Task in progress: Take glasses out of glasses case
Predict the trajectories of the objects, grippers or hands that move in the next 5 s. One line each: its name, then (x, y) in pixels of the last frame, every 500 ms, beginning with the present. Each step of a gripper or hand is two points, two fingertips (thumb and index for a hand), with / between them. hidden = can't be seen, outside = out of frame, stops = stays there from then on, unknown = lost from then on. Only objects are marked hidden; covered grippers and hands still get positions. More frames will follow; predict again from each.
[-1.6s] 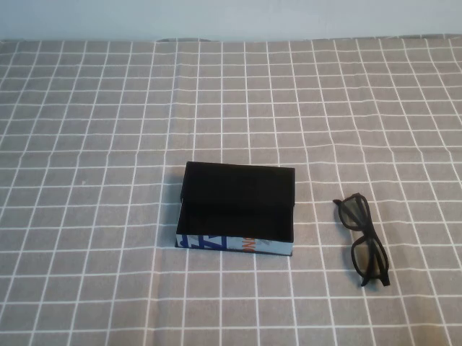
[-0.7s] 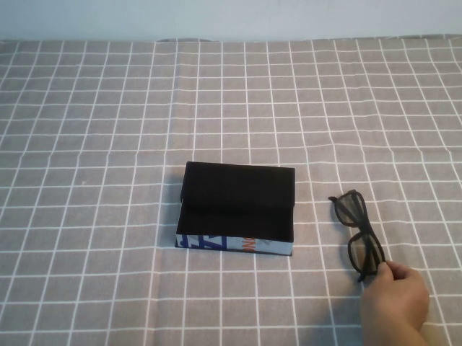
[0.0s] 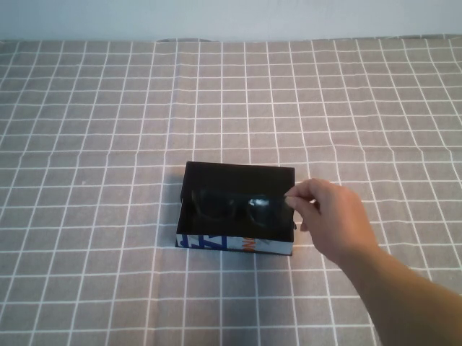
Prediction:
black-framed glasses: (242, 209) (240, 214) (237, 220) (235, 224) stops
human hand: (287, 200)/(289, 193) (296, 249)/(302, 243) (305, 297)/(315, 293) (312, 336)/(325, 332) outside outside outside outside outside outside outside

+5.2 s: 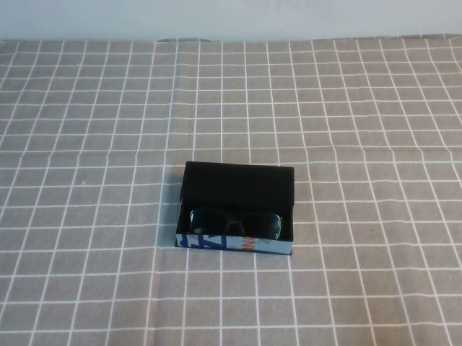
black-framed glasses: (235, 224) (235, 224) (235, 224) (238, 233) (238, 233) (238, 233) (238, 232) (238, 231) (262, 204) (330, 223) (364, 247)
robot's right gripper: outside outside (333, 224)/(333, 224) (231, 226)/(238, 207) (238, 234)/(242, 214) (240, 234)/(242, 217) (237, 229)/(239, 213) (238, 234)/(241, 216) (242, 207)/(242, 205) (341, 212)/(344, 212) (360, 236)/(364, 237)

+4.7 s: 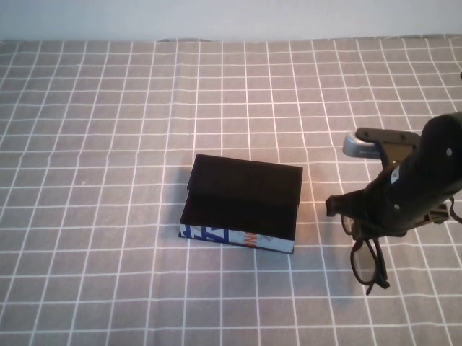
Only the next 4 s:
robot's right gripper: (359, 232)/(361, 232) (353, 237)/(375, 240) (421, 237)/(426, 238) outside outside outside outside outside outside

